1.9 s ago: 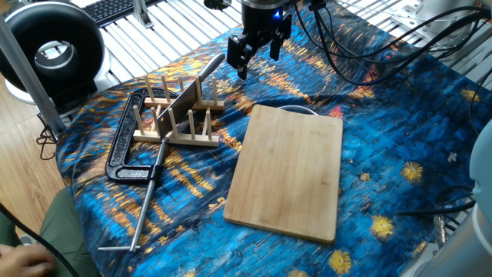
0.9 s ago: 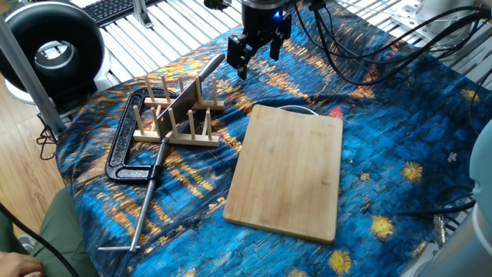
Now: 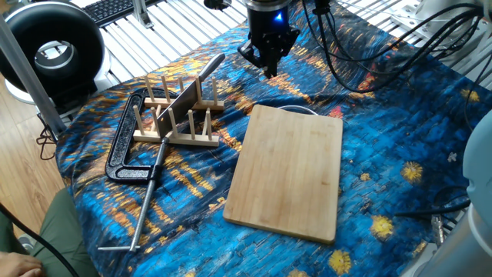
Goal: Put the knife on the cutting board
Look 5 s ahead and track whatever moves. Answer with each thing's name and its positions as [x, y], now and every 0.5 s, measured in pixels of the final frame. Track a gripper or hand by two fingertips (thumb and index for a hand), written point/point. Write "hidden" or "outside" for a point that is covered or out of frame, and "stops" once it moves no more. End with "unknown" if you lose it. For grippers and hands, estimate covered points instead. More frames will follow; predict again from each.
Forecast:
gripper: [271, 76]/[271, 76] [267, 78]/[268, 78] [258, 77]/[258, 77] [254, 76]/[254, 76] [254, 76]/[254, 76] [252, 76]/[252, 76] [249, 77]/[250, 77] [242, 79]/[249, 78] [210, 75]/[225, 71] [194, 80]/[208, 76] [187, 81]/[206, 76]

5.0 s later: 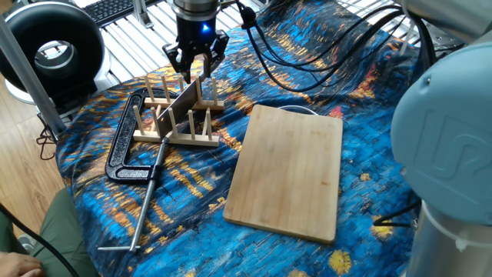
gripper: [188, 81]/[206, 76] [179, 80]/[198, 75] [171, 82]/[190, 78] [171, 83]/[190, 79] [177, 80]/[193, 78] [176, 83]/[192, 81] [177, 88]/[192, 87] [181, 92]/[195, 90] [183, 94]/[196, 92] [183, 94]/[194, 94] [186, 95]/[190, 95]

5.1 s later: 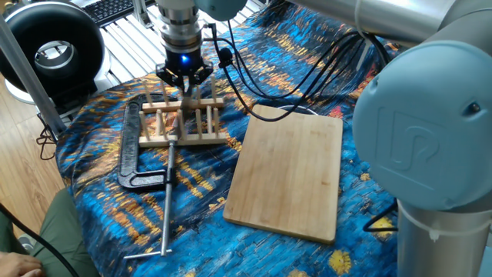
steel cleaver knife: [186, 99] [188, 94] [186, 84] [186, 75] [190, 69] [204, 67] [214, 66] [224, 67] [244, 68] [263, 70] [280, 73]
black C-clamp: [147, 162] [157, 165] [157, 165] [157, 165] [157, 165] [157, 165] [157, 165] [157, 165] [157, 165] [157, 165] [150, 163]
hand on the right: [27, 259]/[43, 270] [27, 259]/[43, 270] [27, 259]/[43, 270] [27, 259]/[43, 270] [27, 259]/[43, 270] [27, 259]/[43, 270] [27, 259]/[43, 270] [35, 253]/[52, 262] [57, 241]/[74, 240] [78, 228]/[96, 219] [102, 223]/[118, 212]
gripper: [188, 95]/[189, 94] [188, 91]/[189, 91] [188, 81]/[188, 81] [184, 72]/[185, 72] [189, 63]/[190, 63] [202, 55]/[203, 55] [211, 55]/[212, 54] [209, 55]/[210, 55] [232, 54]/[232, 53] [261, 59]/[261, 59] [274, 65]/[275, 65]

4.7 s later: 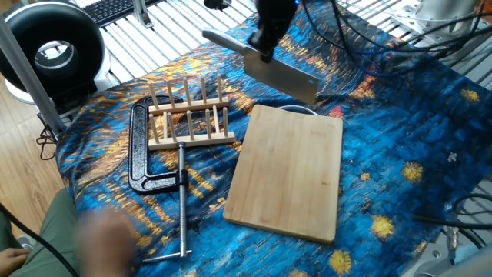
steel cleaver knife: [271, 70] [286, 75] [298, 81] [291, 102] [291, 102] [293, 107] [299, 118] [298, 126] [293, 133] stops
black C-clamp: [157, 165] [146, 162] [136, 159] [131, 155] stops
hand on the right: [86, 223]/[105, 211] [113, 223]/[128, 213] [133, 221]/[145, 212] [131, 217]/[140, 205] [131, 221]/[139, 210] stops
gripper: [265, 61]/[266, 61] [277, 66]/[277, 66] [293, 69]/[294, 69] [296, 79]/[296, 79] [291, 87]/[292, 87] [283, 97]/[284, 97] [294, 106]/[294, 106] [293, 117]/[294, 117] [289, 124]/[289, 124] [287, 128]/[288, 128] [287, 128]/[288, 128]

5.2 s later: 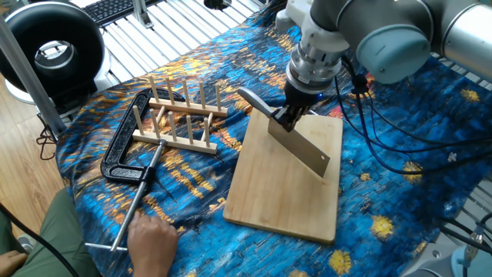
steel cleaver knife: [291, 136] [288, 137] [285, 137] [279, 140] [279, 150] [280, 161] stops
gripper: [287, 129]/[288, 128] [282, 132]/[291, 126] [280, 133]/[290, 125] [274, 140]/[284, 131] [268, 149]/[281, 138] [263, 155]/[276, 145] [260, 159]/[273, 149] [266, 153]/[278, 143] [290, 125]/[301, 116] [291, 114]/[303, 105] [293, 99]/[306, 88]

